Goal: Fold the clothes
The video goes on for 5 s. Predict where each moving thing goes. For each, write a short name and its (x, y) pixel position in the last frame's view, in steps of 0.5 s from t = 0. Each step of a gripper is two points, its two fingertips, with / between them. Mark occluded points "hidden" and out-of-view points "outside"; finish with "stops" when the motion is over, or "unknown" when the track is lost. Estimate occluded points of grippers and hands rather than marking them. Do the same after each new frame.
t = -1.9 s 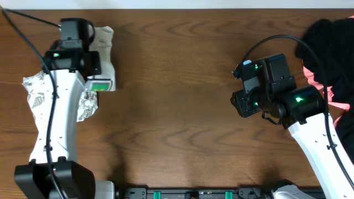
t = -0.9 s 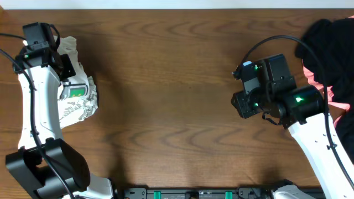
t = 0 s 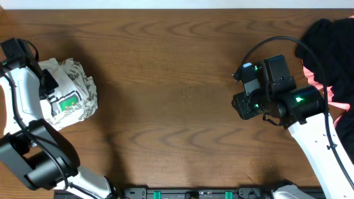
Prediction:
robot's left gripper: (38, 96)/(45, 93) (28, 109)/(53, 93) (3, 114)/(27, 94) outside/(6, 87) (12, 109)/(30, 100) (10, 110)/(34, 98) outside/(17, 87) (10, 122)/(34, 107) (14, 124)/(38, 110) (25, 94)/(49, 73) (91, 72)/(120, 63)
robot's right gripper: (233, 104)/(244, 99) (233, 104)/(244, 99) (231, 104)/(241, 100) (231, 104)/(241, 100) (232, 104)/(241, 100) (231, 106)/(243, 102) (225, 106)/(248, 98) (227, 111)/(249, 103) (227, 111)/(249, 103) (221, 99)/(247, 89) (227, 78)/(255, 73)

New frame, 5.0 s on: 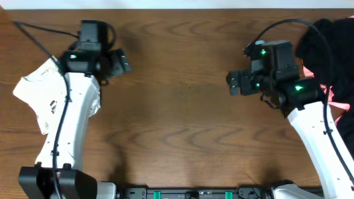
robot's left gripper: (94, 72)/(122, 63) (102, 81)/(130, 75) (96, 99)/(127, 95) (91, 126)/(123, 123) (92, 127)/(123, 124) (92, 127)/(123, 124) (92, 127)/(123, 124) (92, 127)/(124, 124) (92, 127)/(124, 124) (92, 127)/(124, 124) (87, 141)/(118, 136)
robot's right gripper: (229, 77)/(257, 72) (245, 82)/(274, 82) (260, 99)/(294, 98) (257, 128)/(287, 130) (256, 136)/(287, 139) (261, 139)/(292, 142) (260, 117)/(293, 115) (255, 112)/(286, 109) stops

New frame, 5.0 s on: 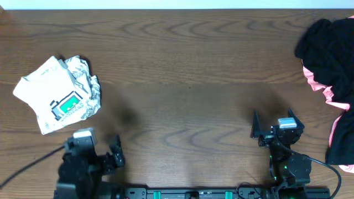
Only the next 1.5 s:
robot's left gripper: (87, 141)/(118, 136) (84, 117)/(112, 109) stops

